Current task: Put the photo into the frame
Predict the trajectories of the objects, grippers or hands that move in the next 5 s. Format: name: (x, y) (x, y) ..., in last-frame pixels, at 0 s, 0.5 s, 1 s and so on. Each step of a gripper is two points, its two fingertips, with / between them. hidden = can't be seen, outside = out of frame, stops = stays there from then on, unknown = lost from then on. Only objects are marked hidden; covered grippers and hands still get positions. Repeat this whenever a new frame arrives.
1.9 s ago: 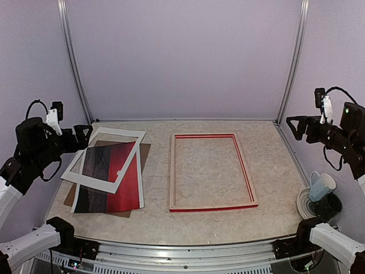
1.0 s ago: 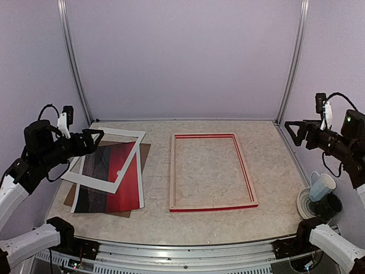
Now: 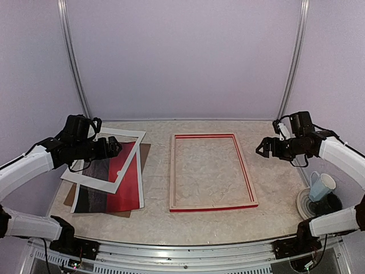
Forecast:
robot's left gripper: (102, 152)/(121, 147) (110, 162)/(130, 157) (109, 173)/(128, 166) (107, 181)/(123, 171) (106, 189)/(120, 179) (106, 191)/(118, 182) stops
robot's right gripper: (256, 150)/(274, 154) (209, 152)/(227, 151) (160, 159)/(179, 161) (140, 167)/(159, 173) (136, 165)/(154, 173) (139, 170)/(158, 178) (137, 170)/(155, 179) (136, 167)/(151, 178) (133, 165)/(145, 175) (130, 165)/(140, 174) (134, 169)/(137, 172)

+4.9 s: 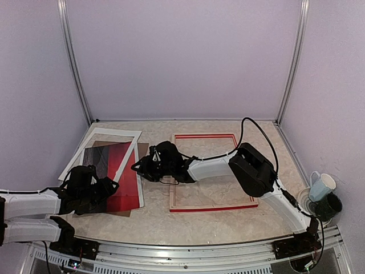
clear acrylic sheet: (107, 172) (111, 169) (116, 165) (124, 160) (154, 149) (182, 142) (197, 143) (204, 147) (205, 148) (207, 148) (208, 146)
robot's left gripper: (108, 192)/(118, 185) (107, 193)/(118, 185) (102, 181)/(113, 170) (100, 182)/(112, 171) (100, 182)/(112, 171) (100, 182)/(112, 171) (101, 183)/(113, 172) (109, 183)/(121, 172) (144, 168)/(158, 156) (154, 168)/(167, 157) (169, 171)/(179, 162)
robot's right gripper: (133, 168)/(138, 173) (136, 173)/(137, 173) (141, 171)/(141, 171) (152, 156)/(152, 156) (176, 150)/(176, 150) (200, 152)/(200, 152) (213, 160)/(213, 160) (211, 171)/(211, 171) stops

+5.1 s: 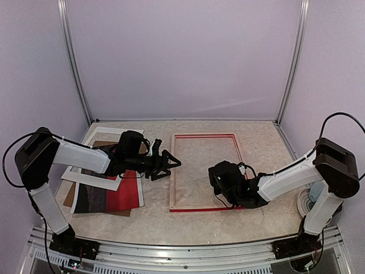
clear acrylic sheet: (208, 146) (209, 148) (208, 148) (208, 152) (208, 157) (208, 162) (208, 166) stops
robot's left gripper: (170, 173)/(180, 164) (175, 175)/(185, 166) (176, 176)/(186, 167) (179, 173)/(186, 167) (180, 172)/(183, 169) (179, 175)/(181, 173) (178, 177)/(179, 177) (177, 178)/(177, 177) (176, 179)/(176, 179) stops
robot's right gripper: (211, 169)/(211, 169) (212, 170)/(212, 170) (210, 168)/(210, 168) (209, 172)/(209, 172) (208, 178)/(208, 178) (205, 179)/(206, 185) (204, 180)/(211, 196) (219, 167)/(235, 180) (212, 151)/(232, 153) (216, 141)/(231, 144) (215, 141)/(228, 144)

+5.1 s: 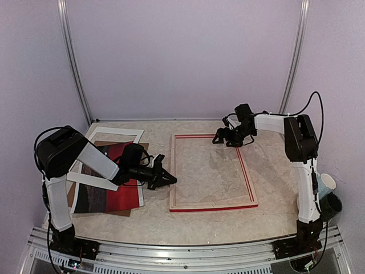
robot's left gripper: (176, 181)/(176, 181) (176, 179)/(176, 179) (175, 175)/(175, 174) (174, 175)/(174, 175) (173, 174)/(173, 173) (174, 175)/(176, 172) stops
robot's right gripper: (214, 142)/(227, 145) (215, 142)/(226, 147) (220, 150)/(227, 158) (228, 155)/(232, 161) (233, 168)/(234, 169) (237, 175)/(238, 175) (239, 180)/(240, 180) (240, 183)/(241, 184) (239, 184)/(240, 184) (240, 184)/(240, 185) (239, 186)/(241, 187)

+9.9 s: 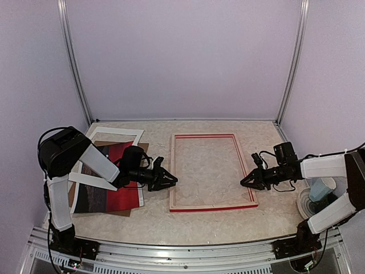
robot's left gripper: (175, 184)/(177, 181) (174, 184)/(177, 181) (174, 184)/(177, 181) (174, 185)/(177, 179) (168, 185)/(174, 177) (165, 184)/(173, 177) (167, 174)/(178, 170) (163, 175)/(172, 173) (164, 175)/(172, 174) stops
robot's right gripper: (241, 182)/(243, 184) (242, 184)/(243, 185) (242, 185)/(244, 187) (242, 185)/(245, 187) (243, 186)/(247, 188) (248, 175)/(257, 178) (250, 177)/(261, 179) (247, 179)/(257, 180) (247, 178)/(254, 179) (245, 180)/(252, 181) (244, 180)/(251, 181)

